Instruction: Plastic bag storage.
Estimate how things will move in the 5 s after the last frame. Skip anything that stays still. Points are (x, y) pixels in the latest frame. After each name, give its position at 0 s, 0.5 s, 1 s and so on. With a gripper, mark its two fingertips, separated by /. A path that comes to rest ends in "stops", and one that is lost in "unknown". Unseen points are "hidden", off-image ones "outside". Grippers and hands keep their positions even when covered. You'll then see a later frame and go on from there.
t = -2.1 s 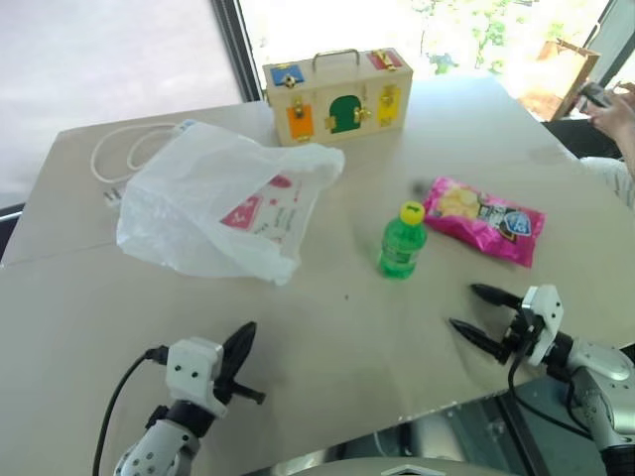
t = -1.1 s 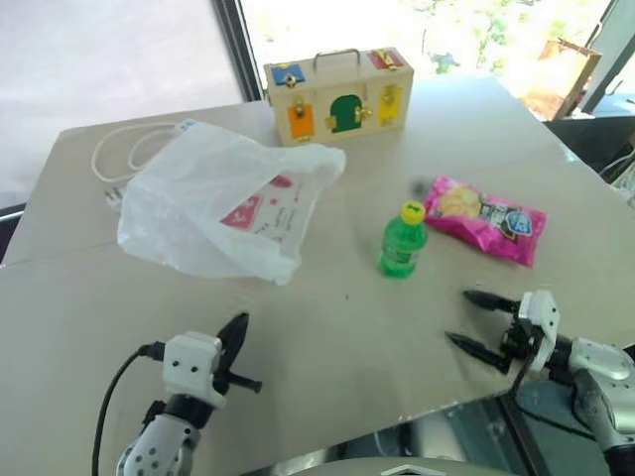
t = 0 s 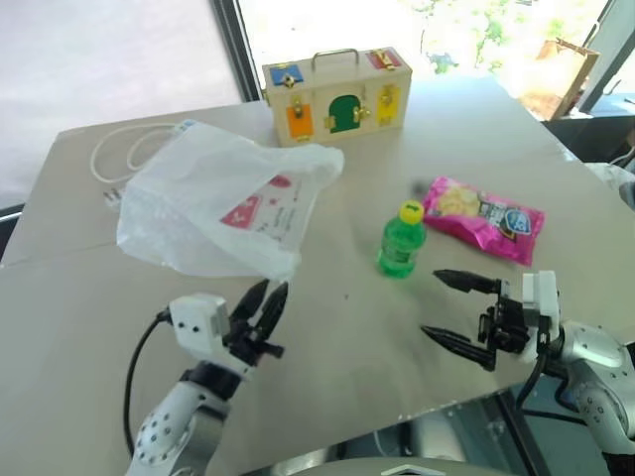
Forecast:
white plastic bag: (224, 201) (221, 201) (222, 200) (214, 204) (220, 211) (237, 214) (271, 219) (269, 221) (272, 220) (276, 220) (279, 220)
green soda bottle: (401, 242) (400, 242) (402, 242) (401, 239) (403, 235) (410, 223) (409, 187) (311, 203) (211, 260) (217, 258) (220, 257)
pink bag of chips: (483, 219) (481, 219) (483, 220) (482, 218) (481, 218) (475, 216) (463, 211) (461, 209) (463, 209) stops
left gripper: (268, 279)/(287, 282) (288, 256)/(308, 252) (266, 252)/(275, 249) (253, 261)/(257, 258) (258, 264)/(264, 262) (290, 258)/(296, 257) (349, 263)/(355, 262) (347, 272)/(353, 270) (344, 268)/(351, 267) (341, 269)/(348, 268) (338, 270)/(345, 270)
right gripper: (420, 327)/(433, 272) (418, 329)/(431, 277) (418, 327)/(432, 274) (405, 287)/(427, 245) (387, 250)/(414, 222) (387, 238)/(411, 222) (387, 196)/(403, 189) (316, 192)/(331, 189) (328, 216)/(339, 211) (467, 219)/(481, 210) (488, 230)/(500, 218)

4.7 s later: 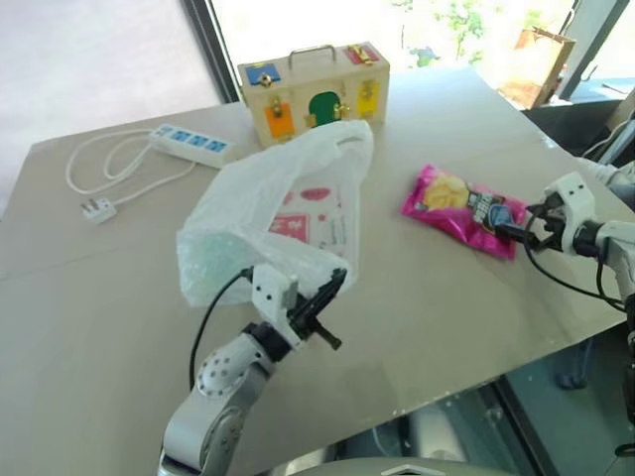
pink bag of chips: (466, 210) (466, 214) (463, 217) (466, 216) (456, 213) (424, 204) (403, 197) (424, 207) (448, 195) (422, 181) (380, 205)
left gripper: (339, 270)/(346, 270) (337, 270)/(344, 270) (336, 270)/(343, 270) (335, 271)/(342, 269) (334, 270)/(341, 269) (333, 269)/(340, 268) (332, 269)/(339, 268) (326, 273)/(333, 271) stops
right gripper: (495, 229)/(508, 216) (484, 230)/(495, 219) (484, 233)/(493, 225) (509, 210)/(516, 209) (502, 195)/(502, 209) (458, 193)/(455, 215) (430, 197)/(431, 207) (453, 203)/(457, 207) (481, 180)/(485, 185) (462, 161)/(466, 167) (416, 196)/(420, 200)

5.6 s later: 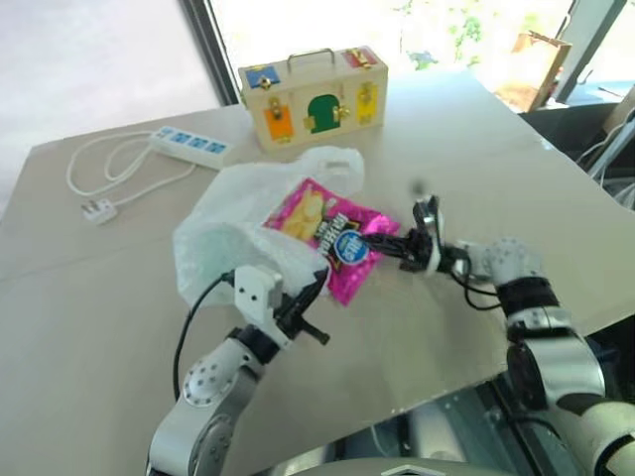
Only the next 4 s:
white plastic bag: (262, 230) (255, 217) (255, 211) (257, 212) (253, 213) (257, 202) (285, 135) (322, 94) (321, 145)
green soda bottle: (213, 258) (204, 264) (203, 263) (204, 264) (200, 265) (208, 257) (249, 200) (297, 124) (308, 137)
pink bag of chips: (328, 233) (283, 216) (279, 215) (282, 215) (279, 216) (283, 206) (312, 152) (347, 120) (347, 173)
left gripper: (321, 271)/(328, 268) (327, 267)/(334, 267) (323, 269)/(330, 269) (328, 271)/(335, 271) (317, 270)/(323, 269) (272, 217)/(277, 215) (183, 22)/(191, 21) (198, 57)/(210, 58) (218, 284)/(250, 291)
right gripper: (360, 237)/(364, 240) (295, 216)/(299, 213) (340, 226)/(351, 201) (332, 176)/(353, 141) (303, 151)/(325, 124) (330, 134)/(336, 132) (446, 63)/(452, 61) (476, 40)/(483, 39) (456, 199)/(470, 194)

